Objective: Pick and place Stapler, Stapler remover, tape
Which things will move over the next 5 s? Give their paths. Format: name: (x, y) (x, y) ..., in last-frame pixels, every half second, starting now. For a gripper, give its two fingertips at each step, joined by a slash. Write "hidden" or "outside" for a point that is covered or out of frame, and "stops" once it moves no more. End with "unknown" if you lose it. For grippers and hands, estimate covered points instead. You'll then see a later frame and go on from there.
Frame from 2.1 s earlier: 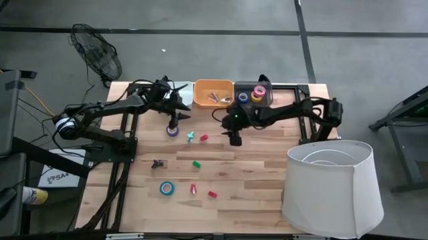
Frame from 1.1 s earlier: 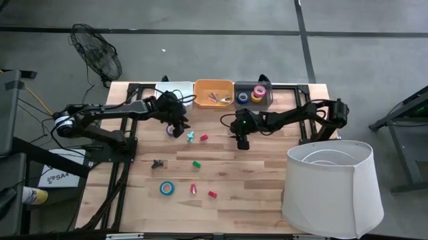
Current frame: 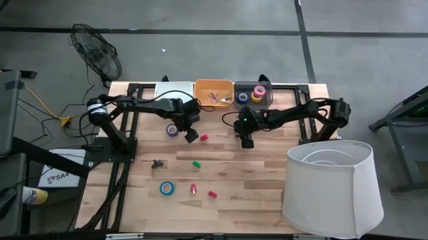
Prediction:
teal staple remover: hidden hidden hidden hidden hidden hidden (207, 89) (207, 94) (208, 100) stops
robot's left gripper: (189, 130)/(194, 138) (188, 132)/(192, 140) (190, 136)/(191, 139) (190, 136)/(192, 139) (203, 117)/(205, 120) (203, 99)/(203, 103) (207, 90)/(206, 94) (207, 92)/(206, 96) (206, 89)/(205, 96) (191, 90)/(189, 98) (179, 101)/(177, 109)

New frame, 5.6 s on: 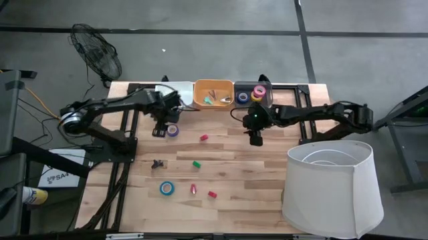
purple tape roll: (173, 130) (173, 130) (173, 130) (173, 130) (173, 130) (177, 128) (197, 118) (204, 117) stops
robot's left gripper: (168, 119)/(166, 127) (171, 124)/(170, 132) (172, 128)/(170, 135) (172, 128)/(171, 136) (172, 131)/(171, 137) (178, 131)/(177, 132) (199, 122)/(199, 124) (205, 121)/(205, 123) stops
robot's right gripper: (244, 133)/(244, 127) (246, 135)/(246, 128) (247, 135)/(247, 129) (247, 135)/(247, 129) (247, 135)/(247, 129) (242, 133)/(242, 126) (222, 125)/(222, 118) (213, 116)/(214, 109) (212, 118)/(213, 110) (208, 118)/(208, 110) (206, 117)/(206, 109)

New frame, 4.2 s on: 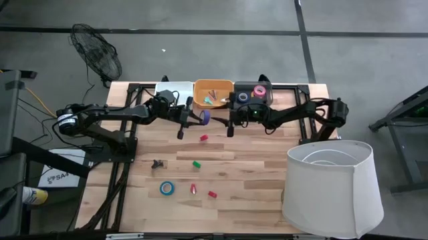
purple tape roll: (205, 117) (205, 118) (205, 118) (208, 114) (211, 107) (215, 100) (235, 88) (240, 87) (242, 91) (244, 93) (244, 94)
robot's left gripper: (205, 122)/(205, 123) (205, 122)/(205, 124) (206, 123)/(205, 124) (206, 122)/(205, 124) (206, 112)/(205, 120) (200, 99)/(201, 111) (187, 93)/(189, 104) (185, 96)/(187, 107) (183, 99)/(184, 110) stops
robot's right gripper: (211, 118)/(211, 110) (208, 118)/(208, 110) (205, 117)/(205, 110) (205, 114)/(205, 112) (206, 109)/(206, 108) (215, 99)/(216, 98) (240, 82)/(241, 81) (246, 85)/(247, 84) (249, 90)/(250, 89) (247, 92)/(249, 90) (246, 92)/(248, 90)

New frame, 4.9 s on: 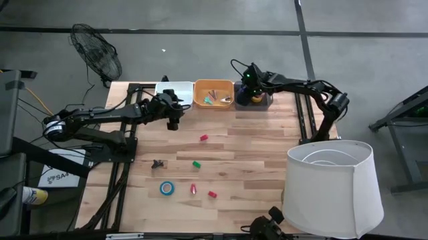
robot's left gripper: (183, 100)/(184, 112) (182, 101)/(184, 112) (182, 101)/(183, 112) (182, 101)/(183, 113) (179, 98)/(180, 110) (176, 100)/(178, 111) (167, 104)/(169, 115) (161, 111)/(163, 122) (167, 124)/(168, 136) (168, 141)/(169, 154) (167, 163)/(166, 176)
robot's right gripper: (246, 92)/(248, 90) (245, 92)/(247, 91) (243, 94)/(248, 90) (244, 93)/(249, 88) (244, 91)/(249, 87) (242, 89)/(248, 84) (244, 95)/(249, 89) (244, 101)/(248, 94) (238, 118)/(241, 110) (236, 137)/(238, 129) (238, 148)/(239, 139)

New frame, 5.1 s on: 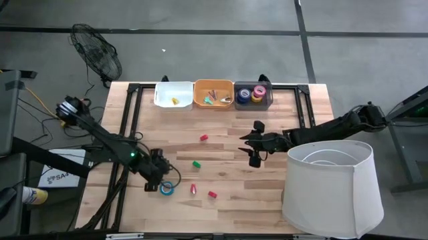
light blue tape roll: (167, 188) (167, 188) (167, 187) (177, 173) (201, 134) (209, 119) (209, 119) (210, 119) (210, 120) hidden hidden
robot's left gripper: (166, 167)/(164, 179) (171, 174)/(169, 186) (170, 175)/(168, 186) (180, 162)/(180, 163) (202, 127)/(202, 128) (210, 113)/(210, 114) (211, 110)/(211, 112) (211, 110)/(211, 112) (211, 111)/(211, 114) (198, 96)/(202, 106) (188, 91)/(192, 102)
robot's right gripper: (238, 148)/(239, 140) (239, 149)/(240, 140) (240, 148)/(241, 139) (237, 145)/(239, 136) (226, 141)/(226, 132) (219, 133)/(219, 124) (213, 128)/(213, 119) (208, 130)/(207, 123) (208, 126)/(208, 124) (217, 107)/(218, 105) (244, 93)/(245, 92)

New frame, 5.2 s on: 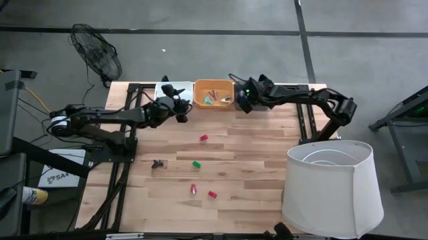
robot's left gripper: (184, 89)/(188, 99) (178, 90)/(183, 100) (175, 91)/(180, 102) (175, 93)/(179, 104) (175, 93)/(179, 104) (173, 94)/(178, 105) (182, 110)/(182, 122) (184, 114)/(184, 126) (187, 117)/(186, 129) (182, 121)/(181, 132) (170, 125)/(170, 136)
robot's right gripper: (251, 95)/(252, 94) (251, 98)/(254, 96) (248, 99)/(254, 94) (244, 103)/(250, 98) (246, 95)/(252, 90) (242, 89)/(248, 83) (238, 94)/(243, 88) (232, 106)/(234, 99) (230, 108)/(232, 101) stops

